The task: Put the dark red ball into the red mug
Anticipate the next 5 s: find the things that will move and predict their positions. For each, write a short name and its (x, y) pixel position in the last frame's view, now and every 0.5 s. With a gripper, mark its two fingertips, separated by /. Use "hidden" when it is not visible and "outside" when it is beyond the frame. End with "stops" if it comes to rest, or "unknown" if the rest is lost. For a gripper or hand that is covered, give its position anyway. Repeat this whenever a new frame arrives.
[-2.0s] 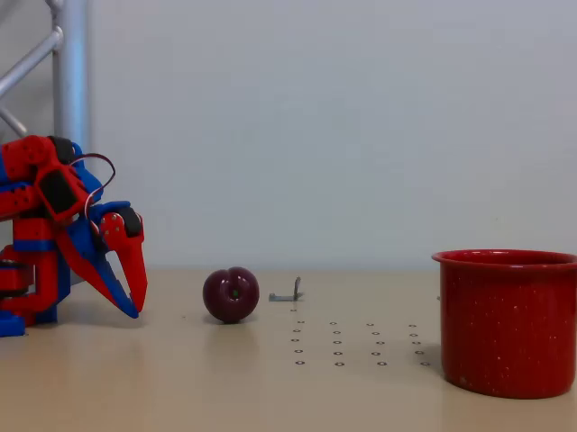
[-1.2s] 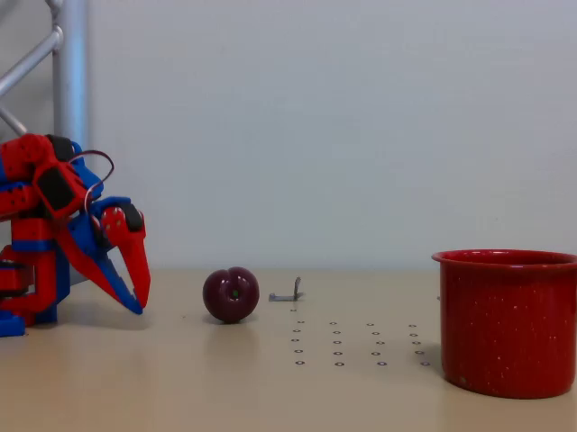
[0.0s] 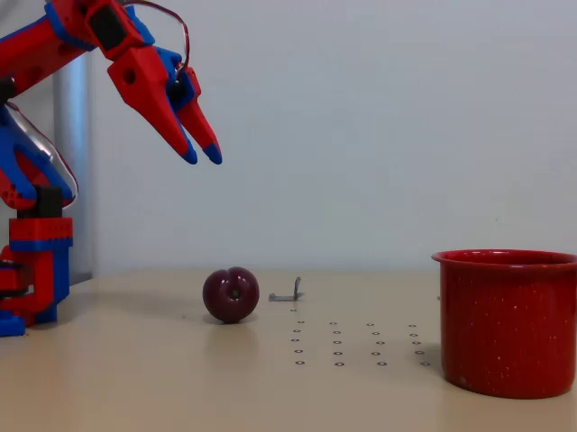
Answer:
dark red ball: (231, 295) (231, 295) (231, 295) (231, 295) (231, 295) (231, 295) (231, 295) (231, 295) (231, 295) (231, 295) (210, 297)
gripper: (199, 170)/(220, 169) (215, 201)/(256, 197) (230, 211)/(262, 207) (267, 210)/(267, 209) (218, 218)/(226, 215) (235, 234)/(251, 229) (234, 255)/(255, 245) (217, 278)/(235, 264) (235, 287)/(252, 272) (237, 300)/(245, 287) (235, 305)/(238, 296)

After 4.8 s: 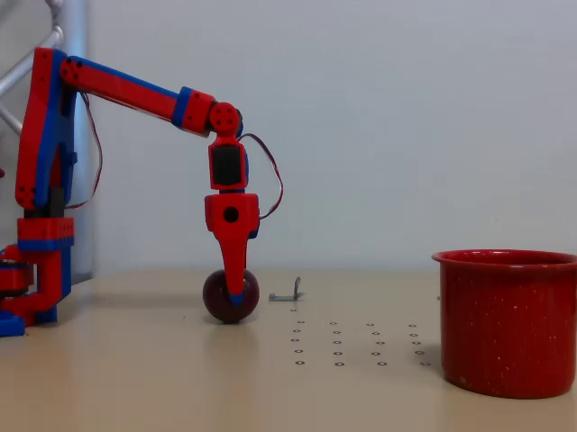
dark red ball: (231, 295) (178, 299) (113, 301) (100, 300) (110, 299) (109, 300) (106, 301) (103, 302) (93, 304) (94, 301) (96, 299)
gripper: (237, 306)/(241, 294) (229, 306)/(234, 296) (163, 254)/(191, 244) (97, 270)/(147, 259) (100, 289)/(138, 273) (101, 297)/(138, 281) (108, 309)/(138, 293) (111, 319)/(128, 308) (107, 310)/(141, 295) (97, 318)/(128, 305) (90, 320)/(125, 305)

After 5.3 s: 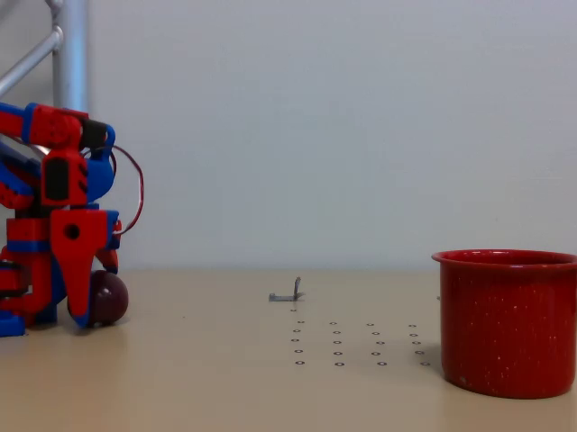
dark red ball: (97, 298) (98, 301) (110, 302) (121, 303) (130, 304) (130, 304) (124, 307) (124, 307) (124, 308) (123, 310) (132, 310)
gripper: (78, 309)/(109, 289) (83, 311)/(104, 294) (90, 312)/(100, 303) (109, 296)/(133, 283) (114, 302)/(140, 289) (130, 311)/(155, 301) (132, 319)/(149, 310) (115, 319)/(143, 306) (104, 329)/(127, 317) (104, 330)/(124, 320) (110, 327)/(128, 318)

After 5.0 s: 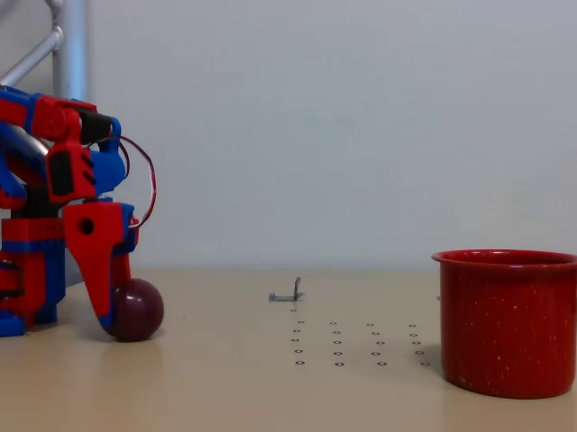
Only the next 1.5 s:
gripper: (110, 327)/(128, 318) (157, 249)/(169, 249) (164, 221)/(169, 220) (151, 314)/(151, 314)

